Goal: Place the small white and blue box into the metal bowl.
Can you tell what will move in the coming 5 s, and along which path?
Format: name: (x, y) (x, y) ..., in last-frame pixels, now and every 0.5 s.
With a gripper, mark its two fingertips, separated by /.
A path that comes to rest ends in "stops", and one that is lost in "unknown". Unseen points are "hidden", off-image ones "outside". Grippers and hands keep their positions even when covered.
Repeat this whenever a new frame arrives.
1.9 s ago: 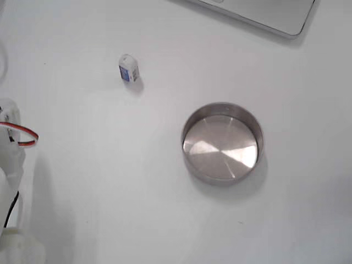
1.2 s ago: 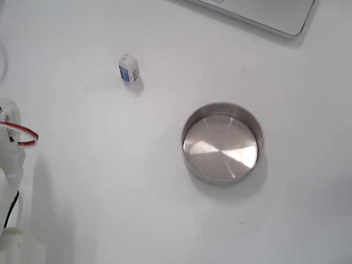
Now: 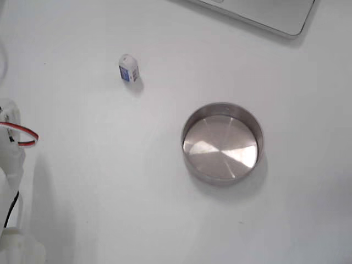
white robot gripper: (5, 101)/(11, 102) (5, 101)/(11, 102) (5, 101)/(11, 102) (11, 98)/(17, 99) (47, 84)/(53, 85) (74, 76)/(80, 78) (89, 77)/(98, 79) (93, 81)/(120, 86) (97, 85)/(141, 93) (103, 81)/(150, 90) (109, 73)/(155, 82)

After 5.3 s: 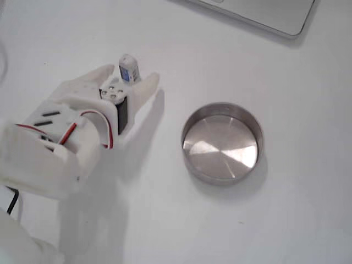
small white and blue box: (129, 68) (129, 68) (129, 68) (126, 67) (144, 62) (179, 68) (217, 119) (221, 149) (224, 167) stops
white robot gripper: (113, 66)/(158, 74) (117, 63)/(163, 72) (120, 60)/(163, 71) (120, 59)/(149, 67) (137, 55)/(160, 60) (171, 60)/(195, 67) (200, 93)/(222, 102) (158, 36)/(171, 41) (134, 3)/(141, 4) outside outside

